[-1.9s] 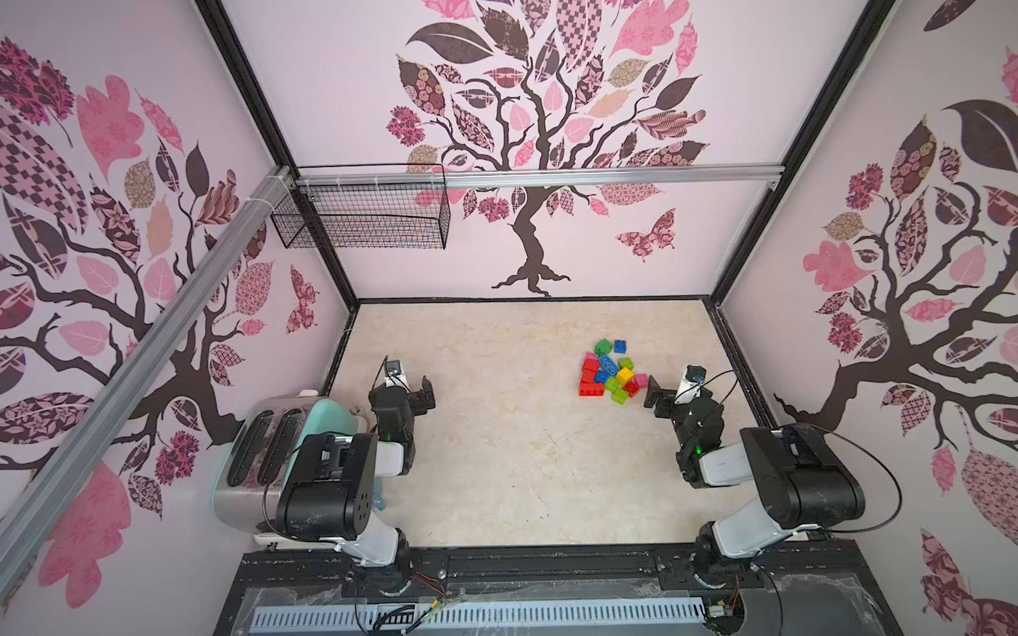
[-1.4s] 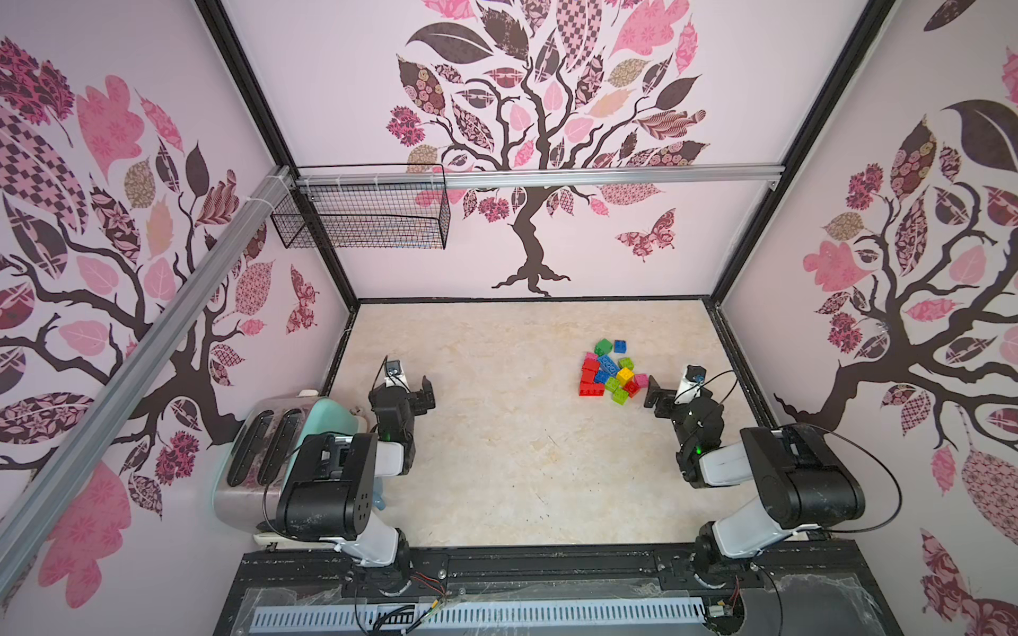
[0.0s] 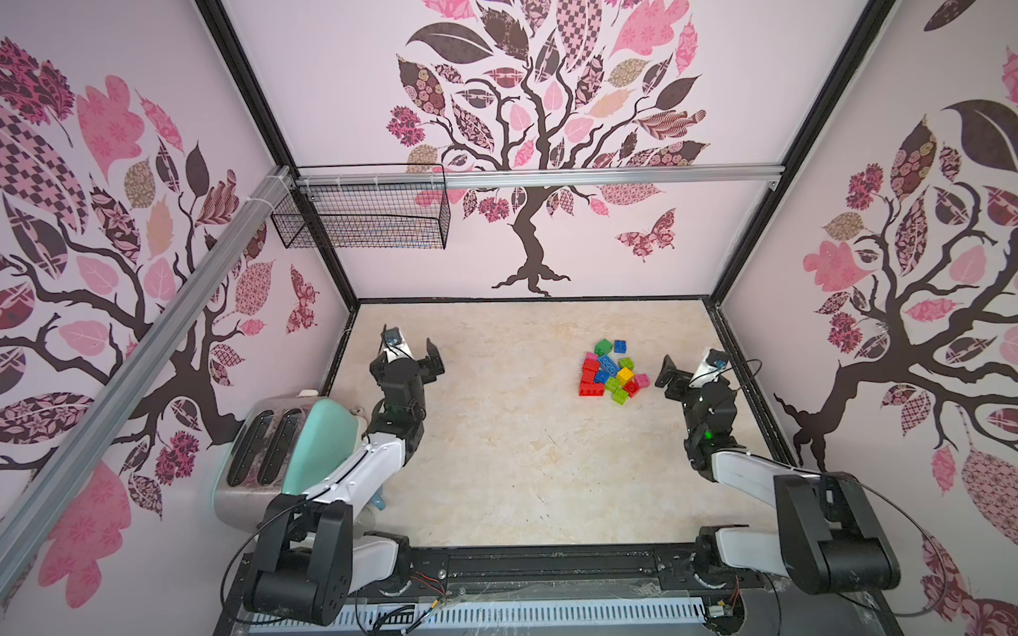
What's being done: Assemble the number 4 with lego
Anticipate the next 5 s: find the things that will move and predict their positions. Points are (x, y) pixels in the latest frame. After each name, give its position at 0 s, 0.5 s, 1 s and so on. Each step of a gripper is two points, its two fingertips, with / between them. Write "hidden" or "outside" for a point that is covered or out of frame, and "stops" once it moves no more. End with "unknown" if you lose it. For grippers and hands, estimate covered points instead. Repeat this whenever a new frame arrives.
robot's left gripper: (387, 352)/(427, 341) (425, 361)/(460, 344) (402, 390)/(435, 363) (397, 398)/(428, 368) (398, 399)/(429, 371) (398, 399)/(431, 372) (415, 403)/(451, 382) (423, 400)/(459, 381) stops
robot's right gripper: (666, 356)/(705, 366) (628, 365)/(661, 375) (613, 386)/(640, 389) (613, 394)/(634, 399) (611, 391)/(632, 395) (620, 393)/(632, 395) (611, 371)/(623, 373) stops

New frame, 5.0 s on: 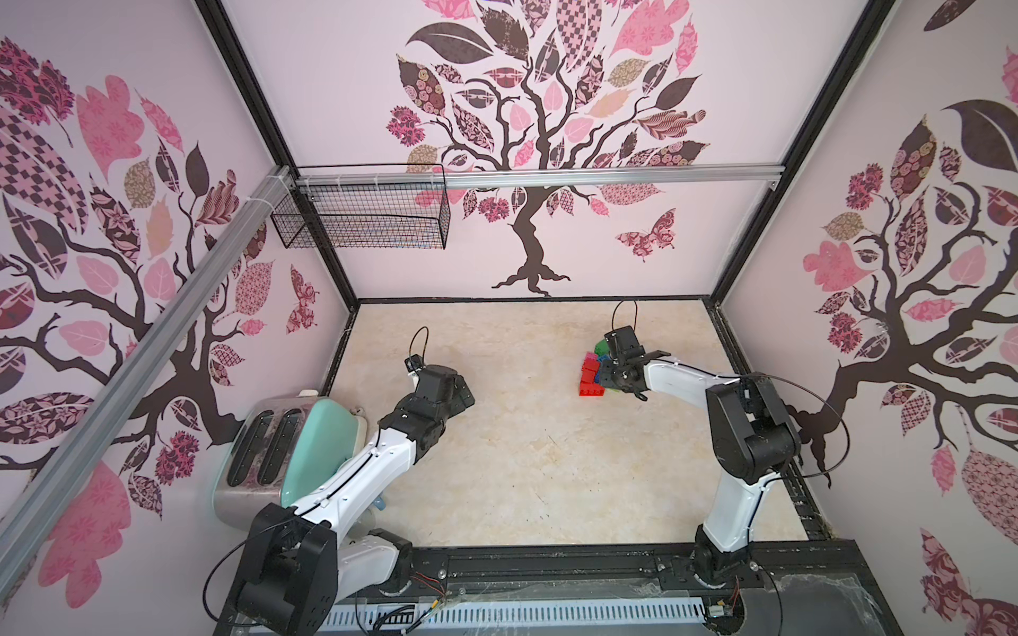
robot's left gripper: (426, 402)/(462, 385) (426, 403)/(461, 385) (428, 403)/(464, 386) (435, 402)/(471, 386) (433, 397)/(469, 382) (432, 395)/(469, 379) (432, 396)/(468, 379) (434, 400)/(470, 384) (436, 406)/(472, 390) (453, 406)/(489, 393) (466, 412)/(502, 402)
robot's right gripper: (608, 379)/(620, 381) (612, 383)/(624, 384) (615, 404)/(627, 406) (618, 408)/(630, 408) (616, 411)/(625, 405) (617, 412)/(625, 405) (618, 413)/(626, 406) (619, 416)/(627, 409) (611, 418)/(621, 413) (576, 434)/(589, 432) (568, 428)/(583, 427)

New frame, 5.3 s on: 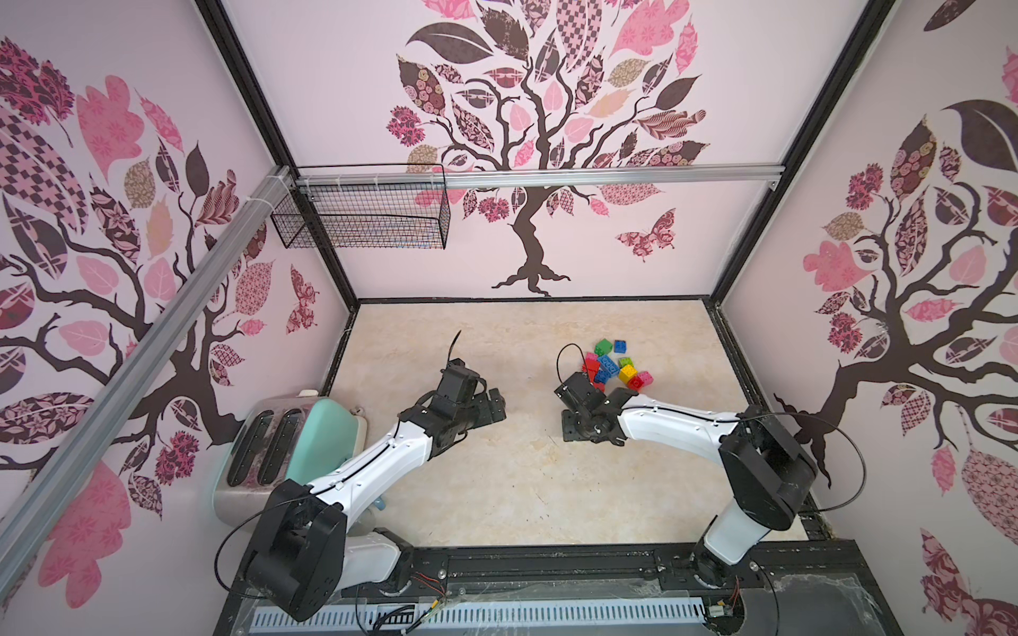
robot's left gripper: (468, 412)/(503, 402) (469, 412)/(504, 403) (497, 412)/(534, 410) (516, 413)/(552, 412) (540, 423)/(574, 424) (553, 432)/(586, 432) (566, 433)/(598, 432) (561, 427)/(594, 427) (552, 424)/(587, 426) stops
robot's right gripper: (565, 428)/(586, 427) (572, 394)/(612, 396) (652, 376)/(682, 397) (650, 374)/(668, 382) (636, 372)/(653, 377) (630, 383)/(652, 387) (617, 383)/(636, 386) (600, 377)/(616, 381) (591, 367)/(610, 371) (600, 383)/(620, 384) (601, 374)/(614, 375)

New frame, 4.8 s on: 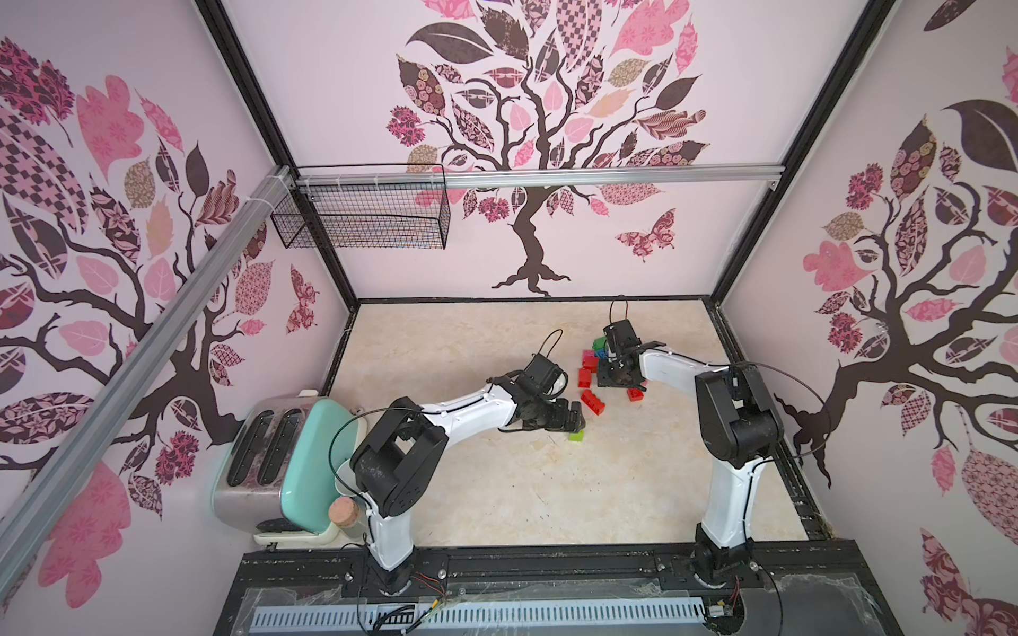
robot's left gripper: (548, 423)/(582, 424) (548, 423)/(582, 425) (547, 424)/(581, 425) (556, 425)/(564, 424) (559, 433)/(566, 432) (559, 439)/(567, 438) (558, 439)/(568, 438) (555, 433)/(568, 431) (545, 426)/(568, 423) (532, 416)/(566, 413) (528, 415)/(563, 411)
robot's right gripper: (600, 378)/(617, 379) (600, 375)/(616, 376) (602, 377)/(614, 378) (593, 405)/(605, 406) (580, 422)/(592, 425) (577, 424)/(589, 427) (576, 421)/(589, 421) (569, 421)/(594, 420) (605, 383)/(640, 389) (610, 394)/(644, 393) (595, 400)/(620, 399)

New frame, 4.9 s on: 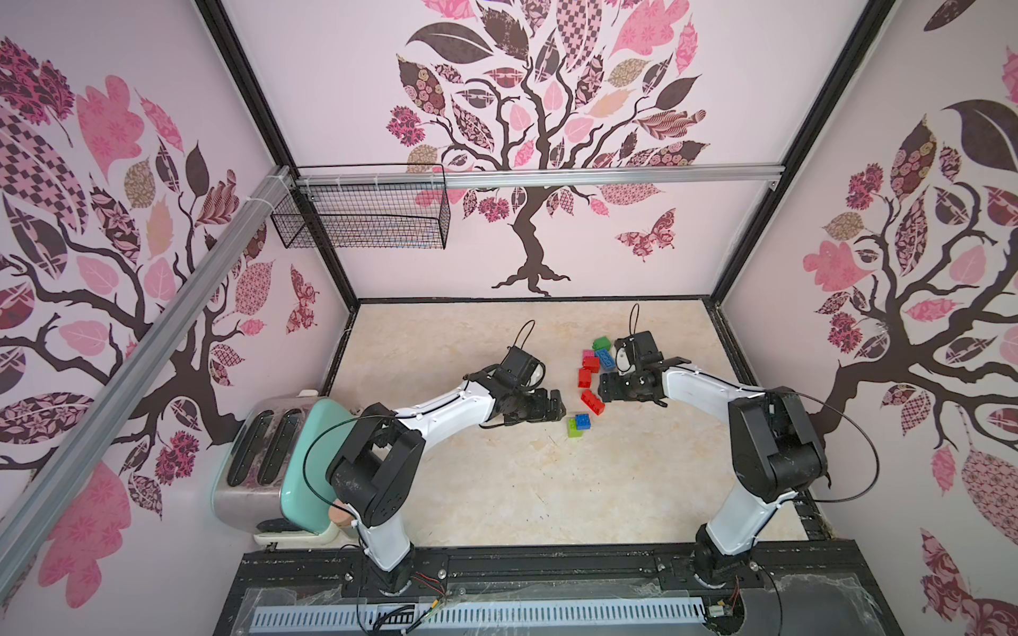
long red brick: (593, 402) (592, 402) (568, 380) hidden (536, 426) (536, 426) (538, 425) (539, 424) (539, 423) (539, 419) (537, 407)
robot's left gripper: (529, 416)/(564, 412) (524, 413)/(559, 409) (489, 403)/(524, 394) (445, 419)/(477, 399) (460, 432)/(493, 416) (496, 427)/(529, 428) (522, 418)/(549, 429) (525, 431)/(544, 443) (526, 428)/(539, 437) (525, 428)/(535, 433) (525, 405)/(535, 412)
robot's right gripper: (598, 392)/(624, 391) (584, 403)/(599, 401) (562, 380)/(569, 375) (530, 414)/(533, 405) (532, 440)/(537, 412) (571, 411)/(608, 388) (576, 414)/(614, 401) (578, 415)/(616, 402) (580, 413)/(618, 402) (579, 411)/(615, 403) (579, 419)/(595, 418)

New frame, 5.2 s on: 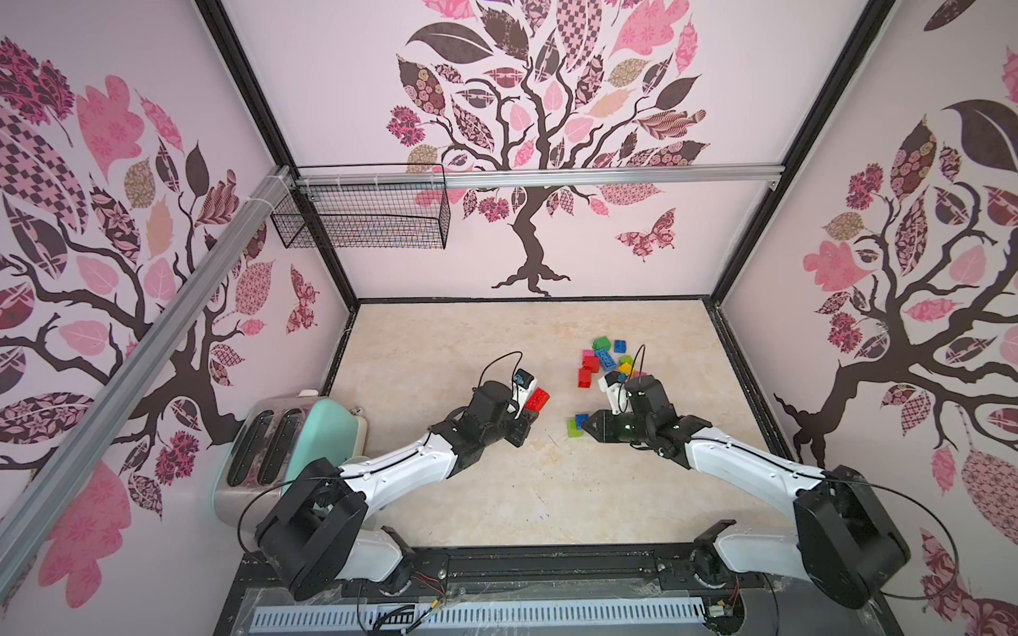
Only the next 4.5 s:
long red brick: (536, 402) (549, 420) (557, 426) (563, 427) (566, 428) (566, 427) (568, 424) (568, 422) (576, 424) (587, 426)
robot's left gripper: (526, 408)/(536, 415) (538, 426)/(546, 434) (545, 430)/(551, 439) (553, 424)/(559, 434) (557, 427)/(562, 437) (556, 424)/(561, 434) (554, 421)/(560, 430) (547, 411)/(558, 425) (548, 402)/(562, 418) (519, 365)/(553, 389)
robot's right gripper: (581, 425)/(586, 425) (584, 432)/(585, 432) (583, 437)/(583, 437) (575, 418)/(576, 418) (572, 422)/(573, 422) (574, 420)/(575, 420) (575, 418)/(576, 418) (576, 417)/(576, 417) (572, 414)/(587, 416) (582, 392)/(607, 394)

